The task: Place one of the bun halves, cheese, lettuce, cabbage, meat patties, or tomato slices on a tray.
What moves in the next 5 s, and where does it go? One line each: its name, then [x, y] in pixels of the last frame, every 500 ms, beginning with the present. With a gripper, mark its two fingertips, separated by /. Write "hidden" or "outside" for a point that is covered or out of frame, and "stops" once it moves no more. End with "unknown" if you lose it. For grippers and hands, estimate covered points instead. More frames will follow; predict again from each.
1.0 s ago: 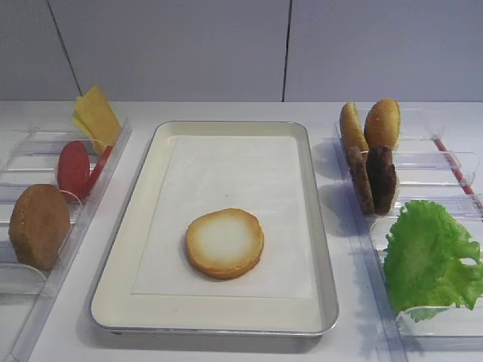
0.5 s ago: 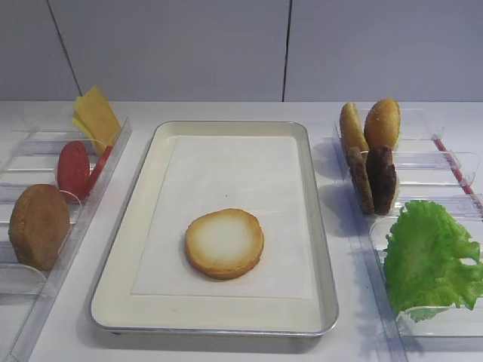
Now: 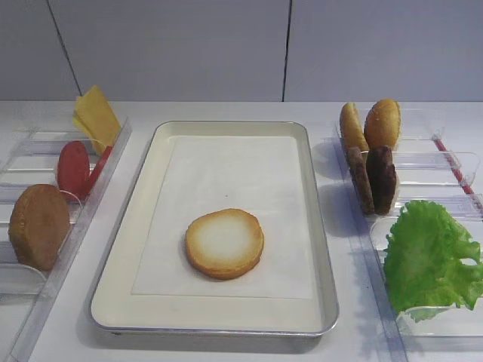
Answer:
green lettuce leaf: [429, 258] [429, 258] [429, 258] [427, 254] [425, 250] [397, 227] [301, 161] [212, 195] [204, 220] [219, 234] [223, 236]
robot's right gripper: outside outside [460, 250]/outside [418, 253]/[459, 260] [425, 256]/[445, 259] [439, 210]/[445, 210] [314, 148]/[319, 150] [218, 183]/[222, 184] [211, 209]/[215, 210] [243, 224]/[247, 224] [244, 230]/[256, 230]

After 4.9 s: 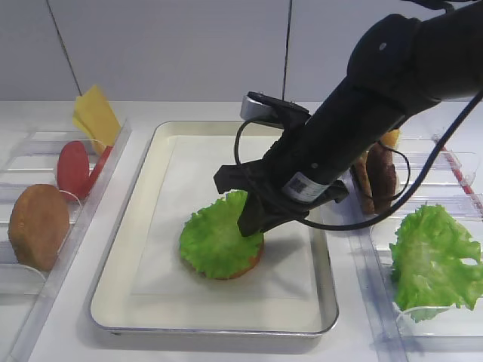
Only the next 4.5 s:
robot's right gripper: [245, 229]/[251, 229] [254, 224]/[281, 220] [307, 192]/[338, 184] [355, 144]/[391, 135] outside outside stops

